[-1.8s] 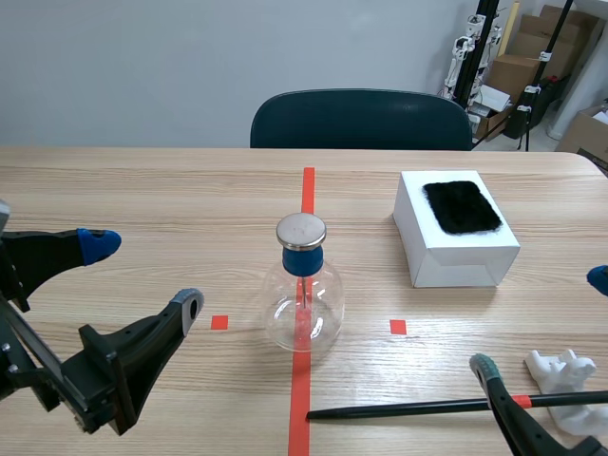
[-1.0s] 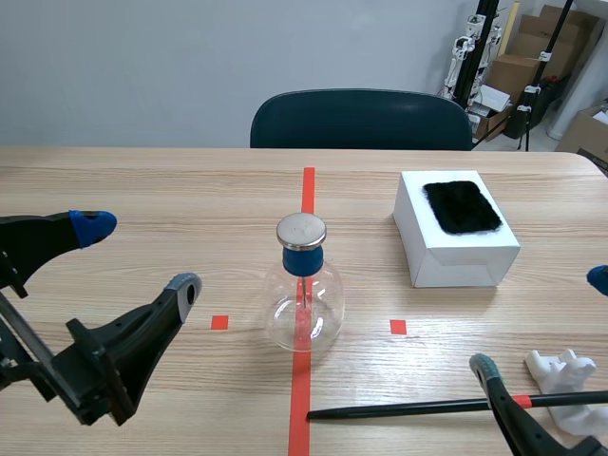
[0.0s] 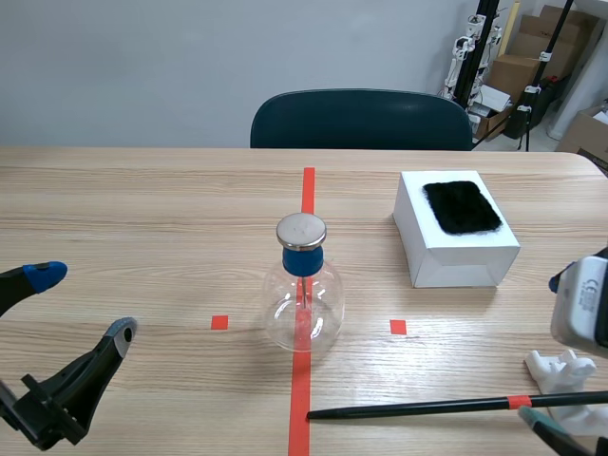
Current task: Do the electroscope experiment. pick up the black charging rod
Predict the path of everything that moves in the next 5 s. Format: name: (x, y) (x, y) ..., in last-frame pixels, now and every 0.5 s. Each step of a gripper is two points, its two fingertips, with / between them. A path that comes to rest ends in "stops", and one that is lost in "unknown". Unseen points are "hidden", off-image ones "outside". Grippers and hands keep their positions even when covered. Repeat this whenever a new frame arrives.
robot's left gripper: (70, 277)/(130, 323) (80, 278)/(130, 325) (116, 289)/(158, 345) (129, 291)/(167, 355) (121, 282)/(159, 348) (135, 287)/(176, 358) (133, 287)/(176, 357) (128, 284)/(169, 348) (133, 289)/(173, 359) (138, 295)/(174, 369) (137, 294)/(174, 369)
robot's right gripper: (530, 413)/(554, 297) (575, 360)/(569, 247) outside/(519, 343) (559, 424)/(528, 319) (549, 430)/(515, 330) outside/(510, 358) outside/(494, 372) outside/(492, 372) outside/(498, 372) (527, 450)/(505, 390) (519, 436)/(507, 402)

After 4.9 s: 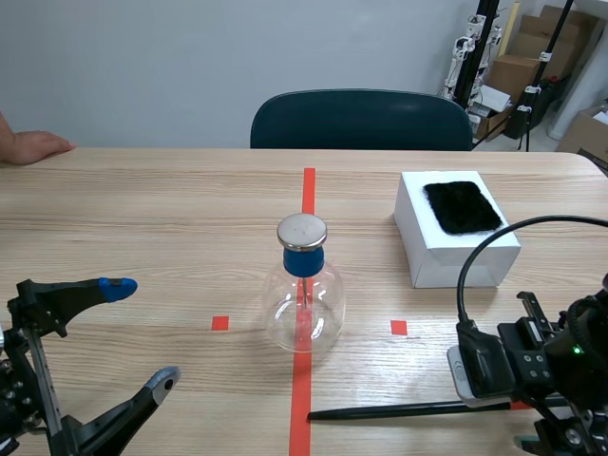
black charging rod with red band: (462, 407) (464, 407) (467, 407) (469, 407) (472, 371) (478, 328) (468, 263) (477, 248) (469, 302) (469, 313) (468, 324)
robot's right gripper: (522, 443)/(505, 396) (516, 425)/(510, 411) (516, 423)/(512, 411) (530, 415)/(524, 403) (543, 378)/(538, 366) (557, 331)/(552, 319) (537, 272)/(534, 260) (569, 264)/(569, 251) (606, 314)/outside outside outside

